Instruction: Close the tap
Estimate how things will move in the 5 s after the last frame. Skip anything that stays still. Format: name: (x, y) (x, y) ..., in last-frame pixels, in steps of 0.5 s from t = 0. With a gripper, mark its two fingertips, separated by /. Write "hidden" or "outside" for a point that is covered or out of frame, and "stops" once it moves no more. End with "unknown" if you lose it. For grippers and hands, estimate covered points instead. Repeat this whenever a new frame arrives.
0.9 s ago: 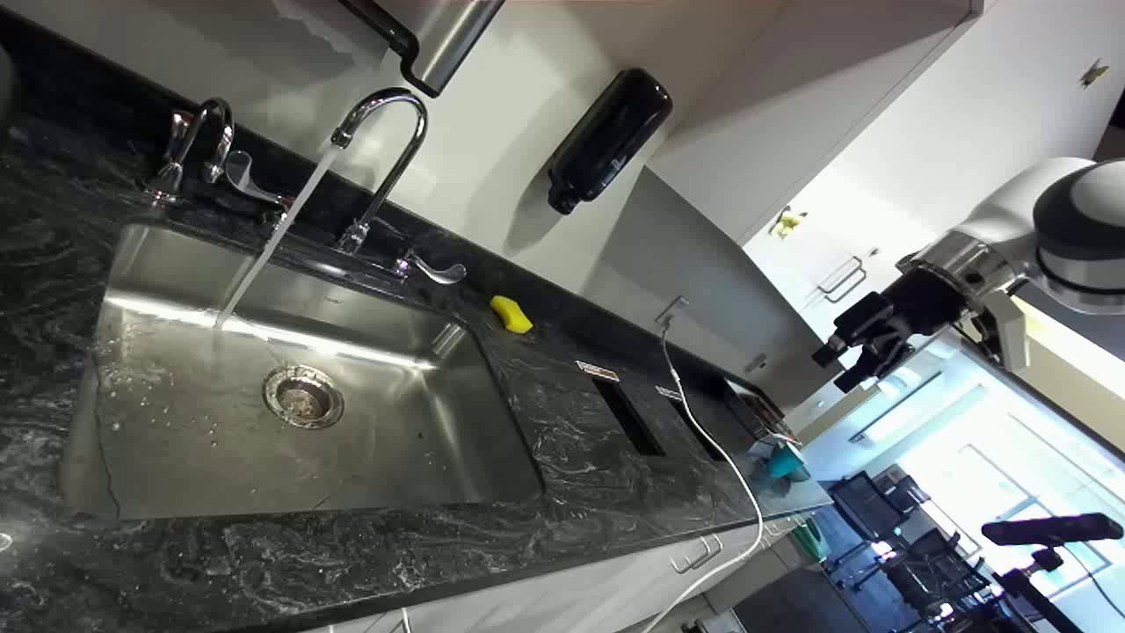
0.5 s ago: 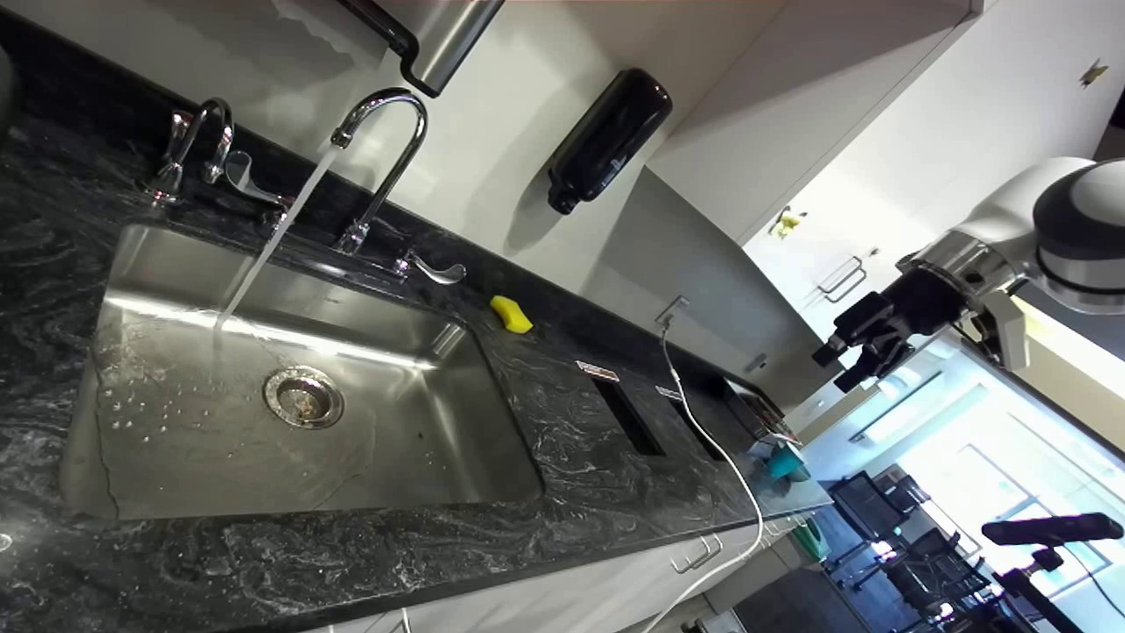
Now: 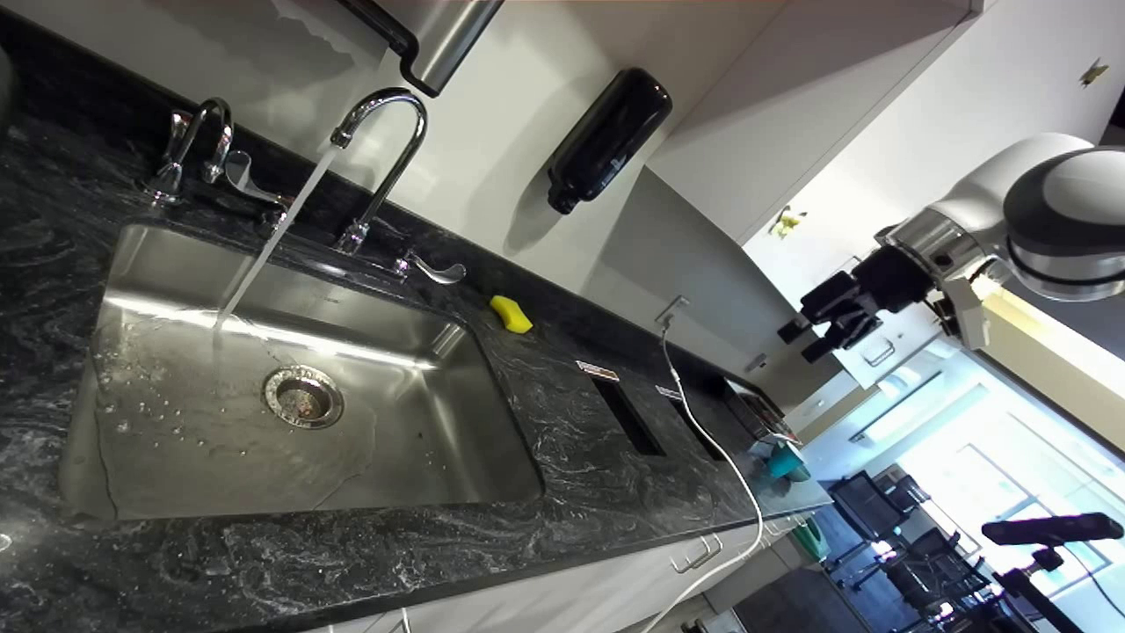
gripper: (801, 356)/(780, 338) (704, 316)/(680, 308) (641, 304)/(616, 299) (639, 303)/(614, 298) (600, 288)/(575, 286) (540, 266)/(515, 267) (512, 269)/(486, 271) (509, 263)/(482, 265) (487, 268)/(459, 272) (463, 268)/(441, 273) (447, 270)/(442, 272)

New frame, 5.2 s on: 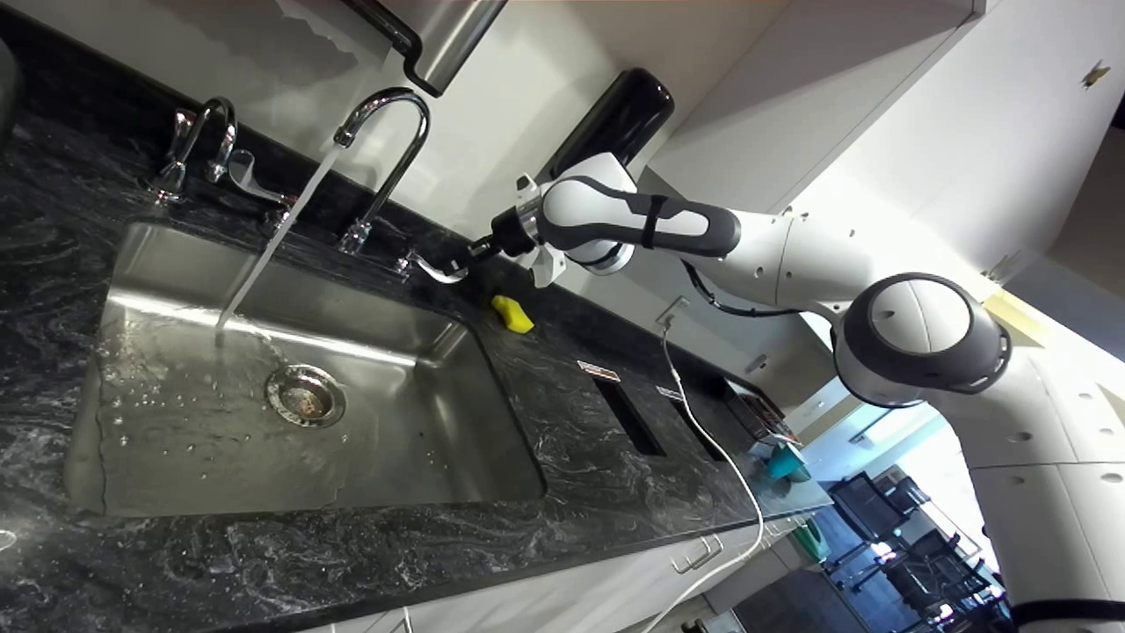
gripper: (446, 270)/(444, 272) (448, 270)/(447, 271) (449, 269)/(448, 270) (449, 267)/(448, 269) (448, 266)/(447, 268) (449, 266)/(448, 268) (449, 266)/(448, 268) (457, 244)/(451, 258) (467, 232)/(454, 254) (463, 224)/(448, 243) (461, 202)/(441, 219)

